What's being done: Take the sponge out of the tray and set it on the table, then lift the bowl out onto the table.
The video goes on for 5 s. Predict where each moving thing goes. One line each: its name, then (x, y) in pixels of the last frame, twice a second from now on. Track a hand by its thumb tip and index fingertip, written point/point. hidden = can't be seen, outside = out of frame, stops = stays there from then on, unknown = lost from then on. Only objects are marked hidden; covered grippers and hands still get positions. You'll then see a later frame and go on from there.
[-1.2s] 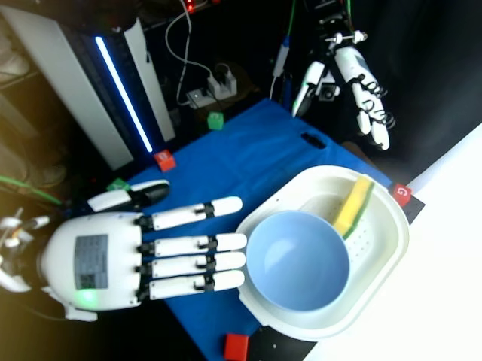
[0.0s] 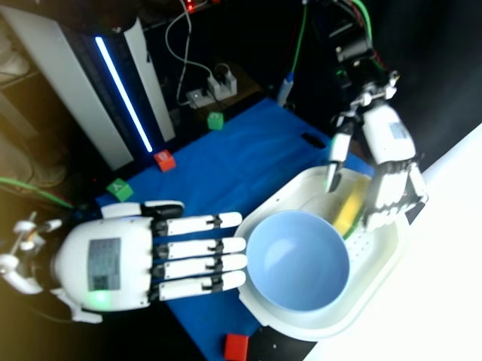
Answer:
yellow and green sponge: (352, 208) (348, 189) (316, 141) (278, 127) (269, 140) (270, 144) stops
light blue bowl: (297, 260) (299, 259) (300, 258) (300, 258) (300, 258) (300, 258) (300, 258) (300, 258) (300, 258) (305, 263) (310, 266)
left robot hand: (182, 208)/(240, 218) (182, 207)/(239, 218) (184, 203)/(240, 214) (185, 201)/(241, 210) (186, 202)/(241, 210) (186, 204)/(241, 212) (192, 204)/(253, 214) (215, 211)/(279, 224) (246, 222)/(309, 237) (260, 231)/(312, 248) (273, 235)/(310, 249)
right robot hand: (330, 190)/(368, 227) (339, 174)/(363, 201) (314, 120)/(322, 140) (277, 106)/(275, 126) (261, 123)/(267, 151) (255, 111)/(289, 136) (275, 108)/(332, 124) (290, 117)/(356, 129) (290, 120)/(361, 132) (286, 119)/(357, 131) (284, 116)/(356, 126)

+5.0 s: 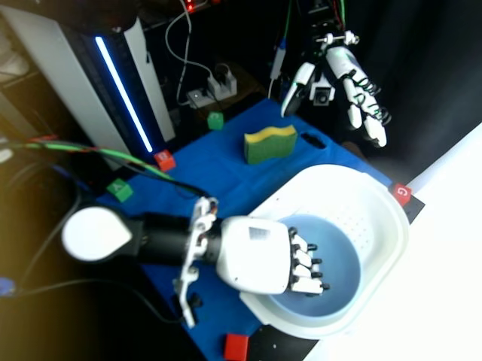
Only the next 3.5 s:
light blue bowl: (310, 266) (306, 275) (302, 284) (285, 247) (225, 168) (212, 191) (210, 181) (205, 176)
white perforated tray: (322, 252) (319, 257) (316, 262) stops
left robot hand: (273, 235)/(310, 249) (277, 234)/(307, 247) (282, 232)/(303, 245) (258, 200)/(282, 209) (201, 127)/(222, 137) (192, 162)/(211, 168) (175, 131)/(233, 138) (132, 126)/(192, 137)
right robot hand: (284, 116)/(356, 126) (285, 116)/(356, 126) (286, 116)/(356, 126) (282, 117)/(352, 128) (285, 110)/(357, 118) (284, 111)/(355, 119) (280, 109)/(348, 120) (271, 94)/(343, 104)

